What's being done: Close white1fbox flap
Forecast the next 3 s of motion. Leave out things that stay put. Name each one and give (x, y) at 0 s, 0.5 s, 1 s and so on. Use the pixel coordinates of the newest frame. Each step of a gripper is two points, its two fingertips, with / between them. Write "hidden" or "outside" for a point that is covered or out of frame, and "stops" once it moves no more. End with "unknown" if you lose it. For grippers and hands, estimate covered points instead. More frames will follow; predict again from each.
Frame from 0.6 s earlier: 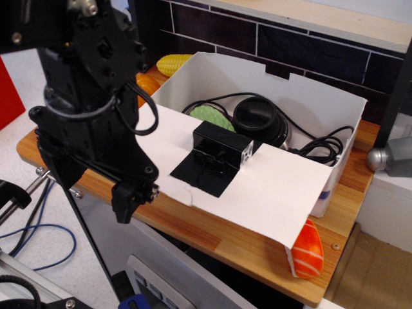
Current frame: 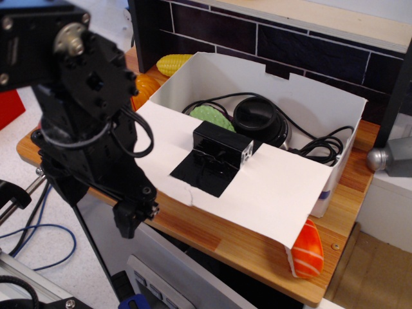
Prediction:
white cardboard box flap: (224, 173) (224, 173) (224, 173) (232, 144) (241, 115) (252, 93) (259, 95)
black robot gripper: (72, 205)/(127, 237) (88, 205)/(138, 233) (84, 199)/(135, 227) (98, 147)/(147, 179) (121, 99)/(169, 133) (160, 63)/(205, 97) (186, 57)/(227, 89)

